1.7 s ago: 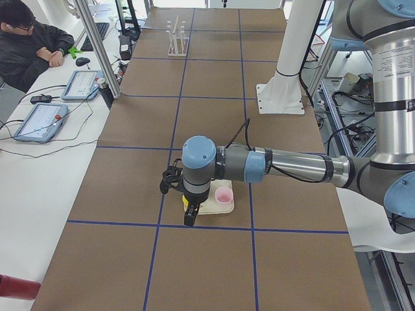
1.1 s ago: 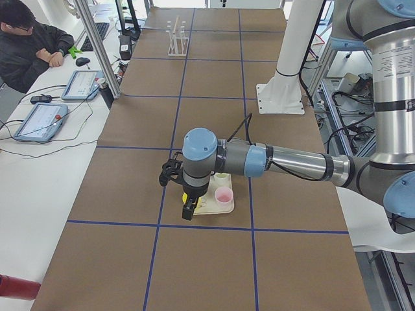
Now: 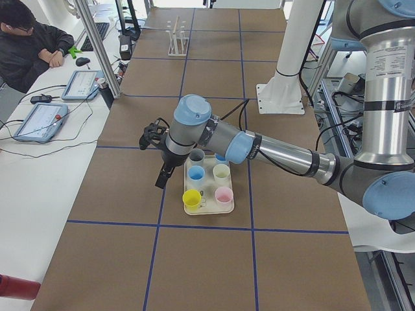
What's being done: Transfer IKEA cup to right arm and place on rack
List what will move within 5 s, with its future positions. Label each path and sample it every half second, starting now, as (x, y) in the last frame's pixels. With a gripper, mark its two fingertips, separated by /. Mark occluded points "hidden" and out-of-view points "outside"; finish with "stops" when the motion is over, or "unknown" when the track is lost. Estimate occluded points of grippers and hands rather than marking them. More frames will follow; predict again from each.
yellow cup: (192, 200) (192, 200) (192, 200) (192, 200) (192, 200) (192, 200) (191, 200) (189, 199) (178, 179) (174, 149) (187, 102)
robot's left gripper: (161, 188)/(172, 168) (152, 176)/(165, 156) (167, 175)/(181, 159) (173, 198)/(186, 183) (177, 208)/(190, 194) (180, 208)/(189, 198) (184, 204)/(187, 201) (184, 199)/(184, 199) (169, 191)/(170, 191) (167, 148)/(167, 148) (188, 106)/(188, 105)
robot's right gripper: (211, 8)/(205, 5) (209, 23)/(203, 21) (212, 37)/(205, 34) (214, 42)/(206, 40) (214, 43)/(206, 40) (214, 43)/(206, 40) (213, 43)/(206, 40) (213, 43)/(206, 40) (210, 45)/(202, 43) (208, 51)/(198, 48) (216, 59)/(203, 57)

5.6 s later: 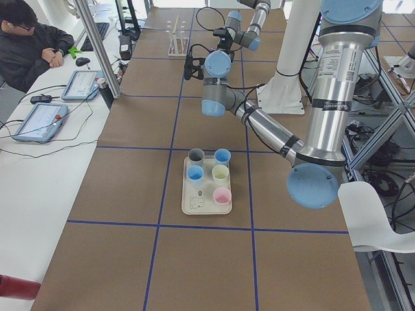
yellow cup: hidden (210, 59) (212, 60) (214, 61) (216, 63) hidden hidden hidden (214, 65) (195, 64) (180, 44)
robot's left gripper: (206, 77)/(206, 77) (211, 67)/(211, 67) (214, 67)/(214, 66) (217, 69)/(217, 69) (218, 72)/(218, 71) (218, 73)/(218, 72) (219, 72)/(219, 72) (217, 76)/(217, 67) (211, 96)/(212, 79) (199, 128)/(204, 111) (187, 162)/(198, 145)
robot's right gripper: (224, 68)/(210, 65) (224, 68)/(210, 66) (225, 68)/(211, 66) (227, 68)/(213, 66) (228, 68)/(214, 66) (228, 68)/(214, 67) (230, 70)/(219, 69) (230, 70)/(219, 69) (222, 71)/(212, 68) (201, 69)/(194, 64) (186, 49)/(179, 42)

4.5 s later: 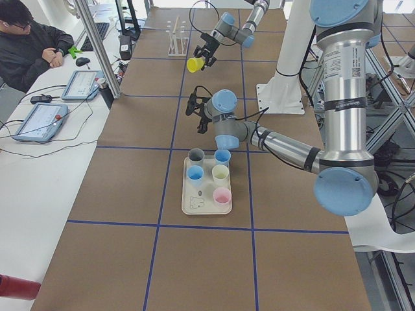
yellow cup: (195, 64) (180, 44) (174, 32) (169, 22) (164, 12) (167, 18) (169, 21) (169, 22) (170, 24) (170, 27) (169, 30)
robot's left gripper: (199, 129)/(204, 111) (187, 163)/(198, 146) (185, 173)/(197, 156) stops
robot's right gripper: (201, 69)/(194, 63) (186, 49)/(179, 41) (174, 22)/(165, 17) (165, 6)/(157, 5) (169, 9)/(160, 9) (172, 15)/(164, 15) (173, 16)/(165, 17) (173, 17)/(165, 18) (174, 19)/(166, 19) (175, 18)/(164, 19) (175, 25)/(164, 23)

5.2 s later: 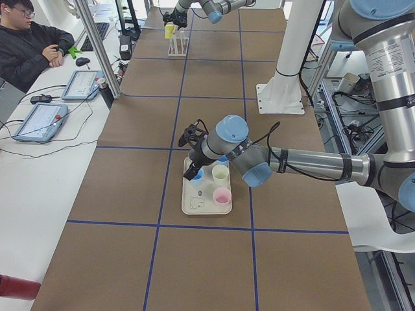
light blue cup: (195, 176) (195, 176) (195, 176) (195, 176) (195, 176) (195, 176) (195, 176) (195, 176) (186, 174) (190, 149) (198, 121)
robot's left gripper: (186, 176)/(198, 159) (189, 177)/(200, 161) (191, 184)/(202, 167) (191, 186)/(201, 169) (190, 186)/(197, 169) (190, 189)/(197, 172) (191, 185)/(195, 172) (193, 182)/(193, 181) (184, 182)/(184, 182) (186, 157)/(186, 156) (197, 114)/(197, 113)
robot's right gripper: (178, 29)/(166, 26) (189, 43)/(177, 36) (202, 55)/(190, 47) (206, 58)/(194, 51) (207, 60)/(196, 53) (208, 60)/(196, 53) (208, 60)/(197, 53) (208, 60)/(197, 53) (209, 61)/(197, 54) (214, 69)/(201, 63) (219, 79)/(206, 73)

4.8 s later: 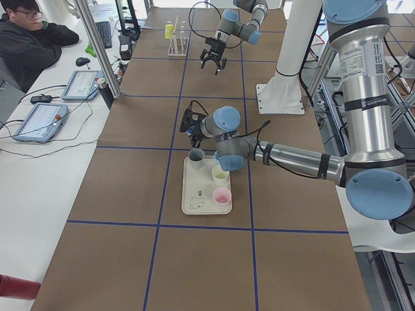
light blue cup: (195, 132) (203, 108) (211, 84) (216, 73) (217, 75) (218, 77) (219, 78) (219, 78) (219, 77) (214, 73) (204, 66)
robot's left gripper: (192, 132)/(192, 131) (204, 96)/(204, 95) (214, 83)/(214, 82) (218, 81)/(218, 80) (218, 83)/(219, 83) (219, 86)/(219, 86) (219, 87)/(219, 86) (220, 86)/(220, 85) (216, 93)/(218, 81) (204, 113)/(207, 96) (193, 143)/(199, 126)
robot's right gripper: (216, 75)/(203, 69) (224, 83)/(211, 78) (229, 85)/(215, 81) (229, 84)/(215, 80) (229, 84)/(215, 80) (230, 84)/(215, 80) (229, 84)/(216, 80) (227, 84)/(217, 81) (227, 84)/(216, 81) (221, 83)/(211, 80) (209, 77)/(200, 72)

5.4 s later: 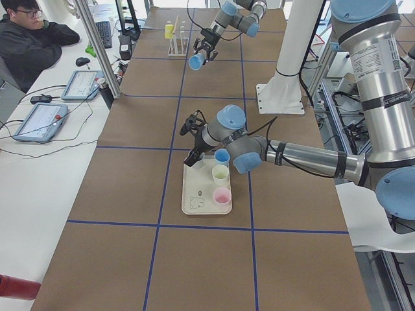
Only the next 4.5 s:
light blue cup: (197, 61) (190, 34) (182, 16) (176, 8) (169, 9) (165, 10) (167, 12) (168, 14) (168, 15) (169, 17)
robot's right gripper: (203, 63)/(194, 57) (195, 35)/(187, 29) (188, 14)/(179, 10) (176, 1)/outside (169, 3)/(160, 3) (170, 8)/(161, 8) (172, 9)/(164, 10) (173, 10)/(165, 12) stops

